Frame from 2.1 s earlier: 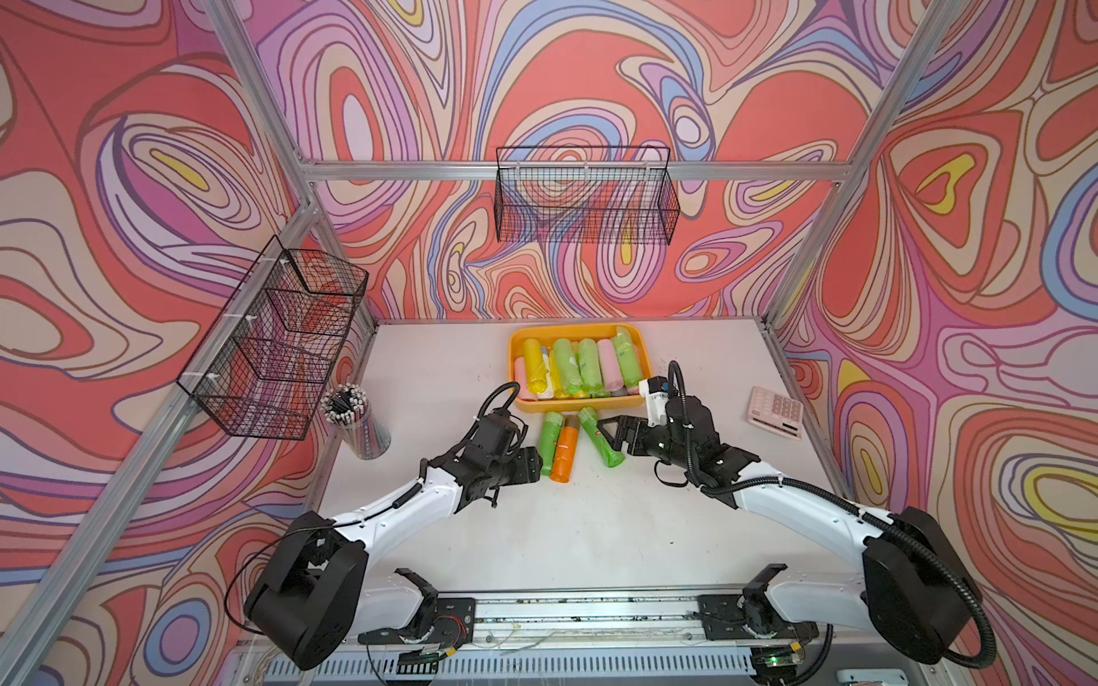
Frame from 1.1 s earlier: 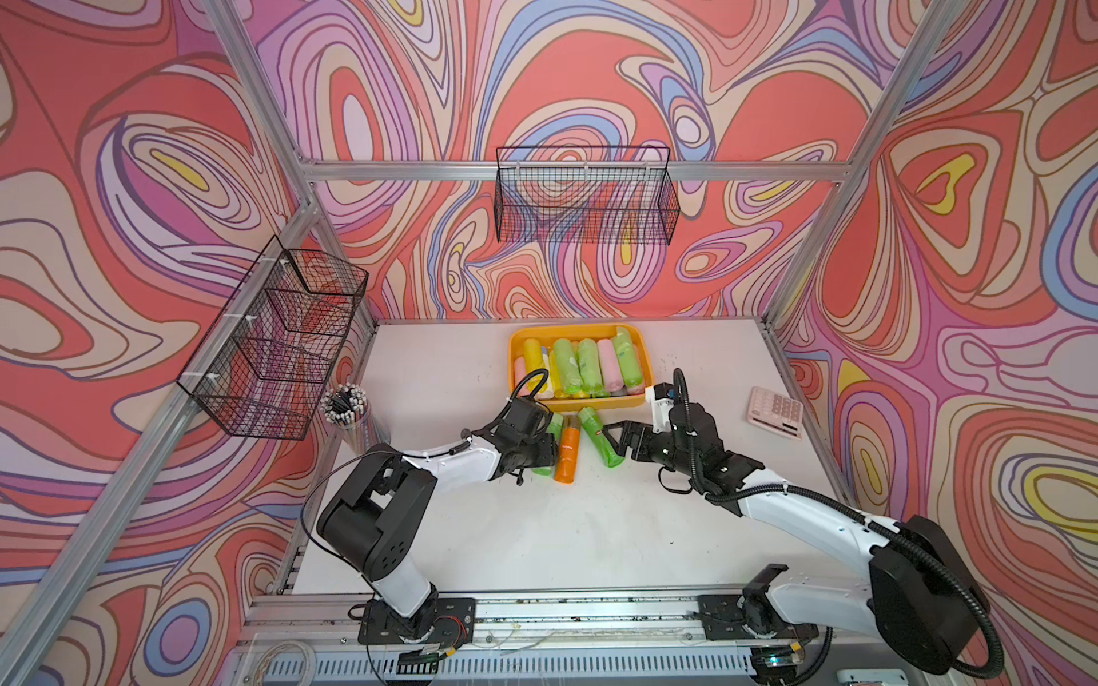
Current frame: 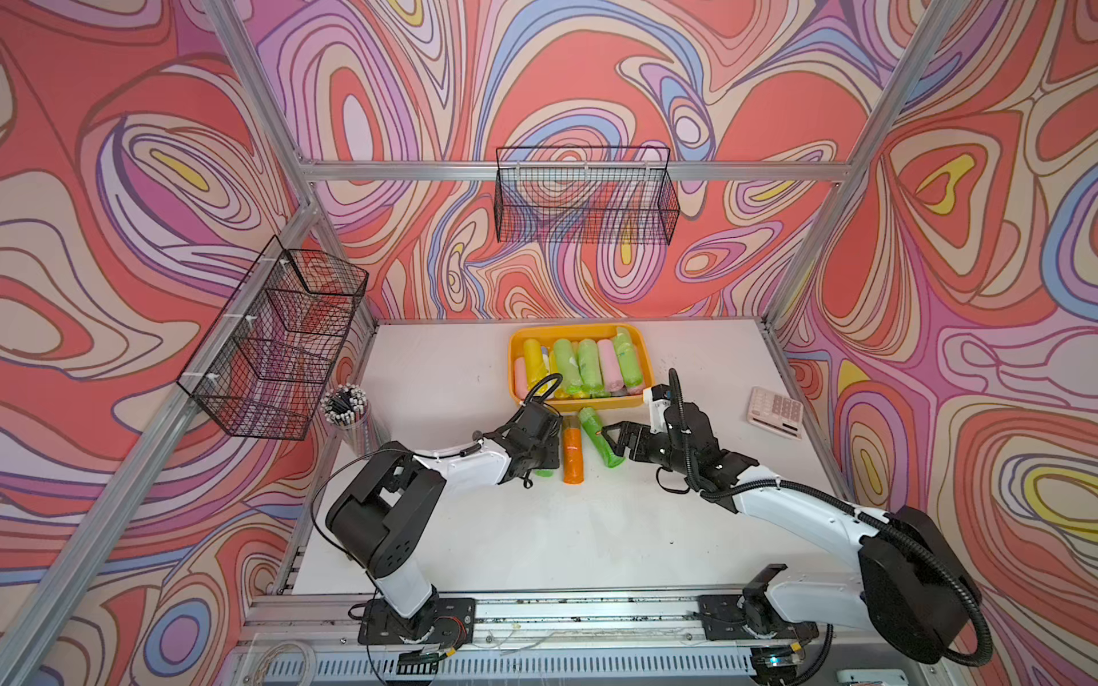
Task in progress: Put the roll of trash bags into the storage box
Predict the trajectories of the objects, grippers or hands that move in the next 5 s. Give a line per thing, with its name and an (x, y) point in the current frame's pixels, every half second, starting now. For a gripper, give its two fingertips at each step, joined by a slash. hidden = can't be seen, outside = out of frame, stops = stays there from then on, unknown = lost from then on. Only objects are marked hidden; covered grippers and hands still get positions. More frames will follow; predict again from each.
green trash bag roll: (546, 446) (540, 446) (535, 444) (536, 436) (539, 427) (543, 417) (556, 399) (567, 380) (563, 361) (555, 357) (551, 356)
left gripper: (558, 439)/(556, 461) (551, 442)/(549, 465) (546, 444)/(544, 465) (547, 435)/(546, 457) (549, 426)/(548, 448) (553, 417)/(552, 438) (568, 399)/(566, 418) (579, 381)/(579, 400) (575, 361)/(574, 378) (567, 357)/(565, 372) (562, 356)/(560, 371)
right gripper: (602, 429)/(616, 454) (599, 424)/(612, 449) (592, 422)/(607, 446) (591, 420)/(606, 445) (592, 419)/(608, 445) (599, 420)/(615, 447) (609, 413)/(624, 443) (616, 410)/(630, 441) (619, 410)/(631, 443) (617, 415)/(629, 445) (616, 422)/(628, 453)

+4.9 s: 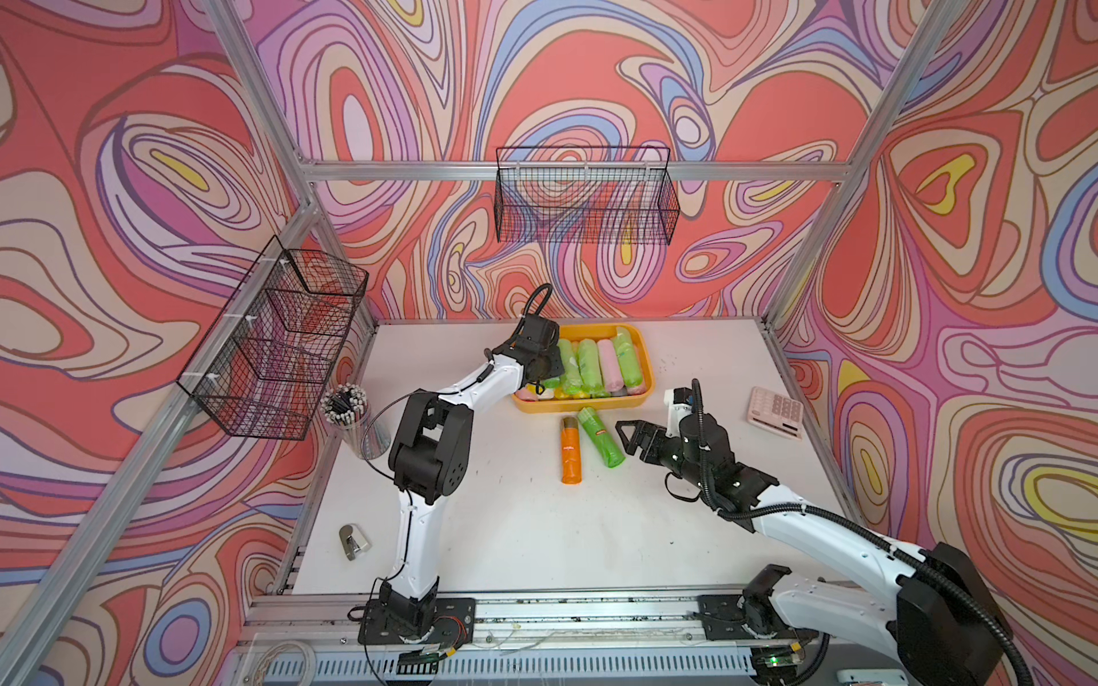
left gripper: (561, 357)/(559, 372) (564, 353)/(563, 369) (564, 350)/(564, 369) (563, 376)/(563, 396) (562, 401)/(562, 424) (561, 427)/(561, 451) (570, 432)/(569, 453) stops

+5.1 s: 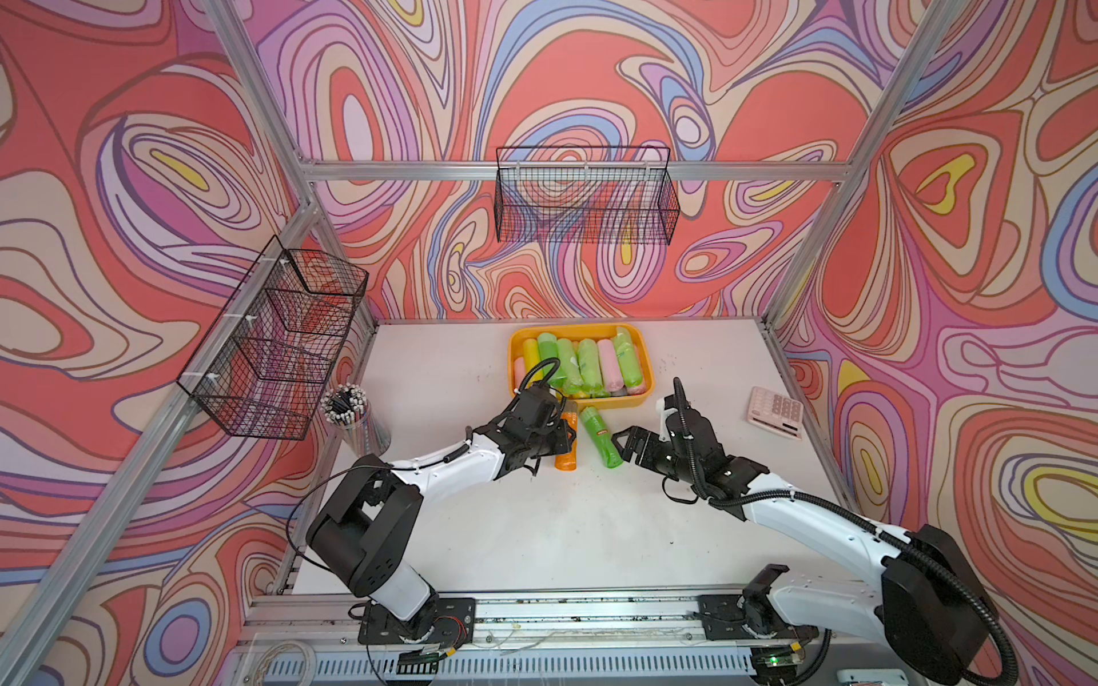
orange trash bag roll: (566, 437) (566, 436) (570, 422) (574, 392) (566, 369) (563, 362) (569, 350) (574, 350) stops
left gripper: (575, 430)/(571, 448) (575, 429)/(571, 446) (579, 416)/(576, 433) (583, 387)/(581, 404) (577, 363)/(575, 380) (575, 354)/(573, 371) (579, 344)/(578, 360) (584, 343)/(582, 358) (586, 343)/(586, 364) (584, 340)/(585, 363) (567, 361)/(569, 387)

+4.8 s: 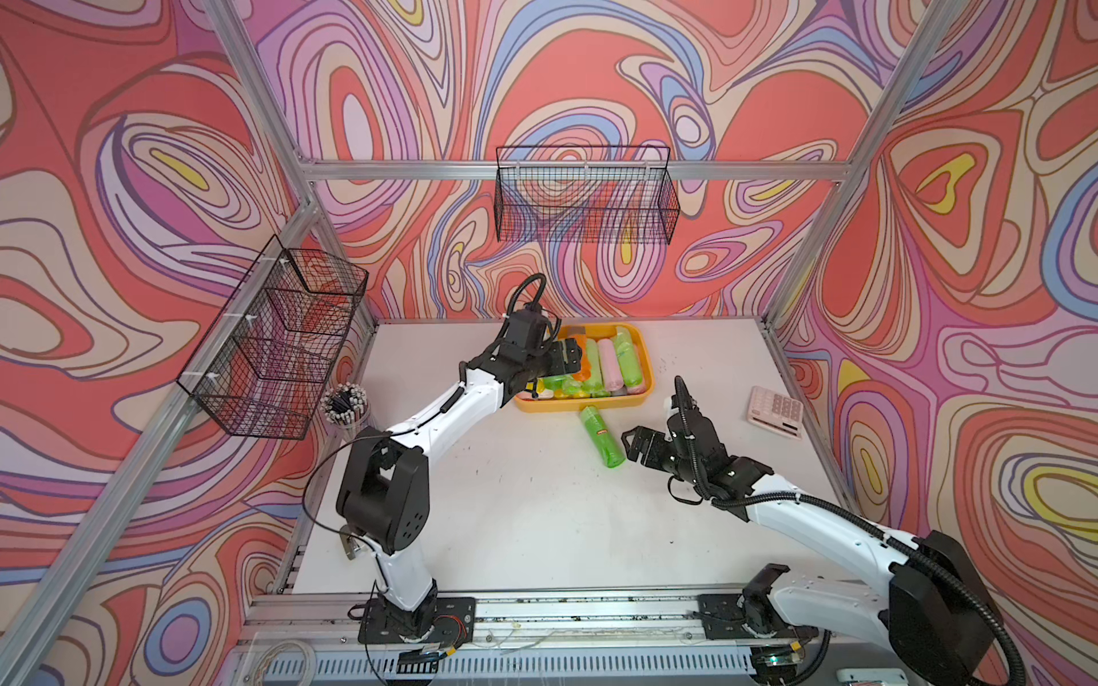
green trash bag roll: (600, 437) (600, 437) (599, 436) (599, 438) (601, 439) (606, 443) (607, 437) (603, 412) (604, 375) (608, 353) (607, 353)
left gripper: (576, 343)/(578, 369) (554, 389)/(554, 415) (531, 435)/(530, 461) (527, 445)/(525, 472) (527, 449)/(525, 476) (534, 450)/(529, 477) (544, 445)/(536, 471) (554, 425)/(542, 452) (554, 407)/(544, 436) (551, 397)/(543, 426) (549, 396)/(542, 425)
right gripper: (623, 434)/(630, 460) (613, 436)/(618, 461) (603, 439)/(606, 463) (592, 437)/(596, 459) (592, 437)/(595, 457) (599, 441)/(600, 460) (599, 437)/(602, 456) (595, 412)/(599, 431) (596, 380)/(600, 398) (599, 359)/(603, 375) (598, 355)/(602, 371)

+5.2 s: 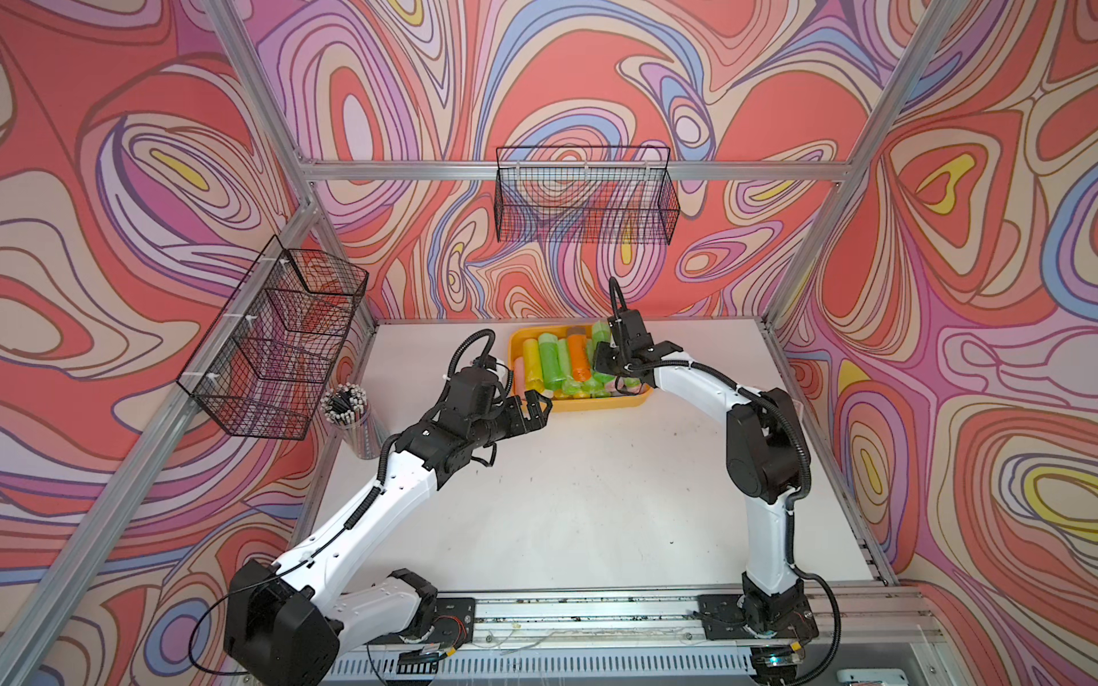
left gripper: (549, 396)/(542, 425) (549, 396)/(542, 425) (535, 396)/(534, 425) (501, 397)/(508, 430) (470, 413)/(476, 443) (476, 418)/(477, 448) (471, 419)/(472, 445) stops
right gripper: (594, 353)/(597, 369) (590, 352)/(594, 367) (587, 345)/(590, 364) (617, 354)/(617, 378) (654, 377)/(648, 405) (669, 379)/(660, 409) (687, 389)/(675, 418) (701, 396)/(687, 423) stops

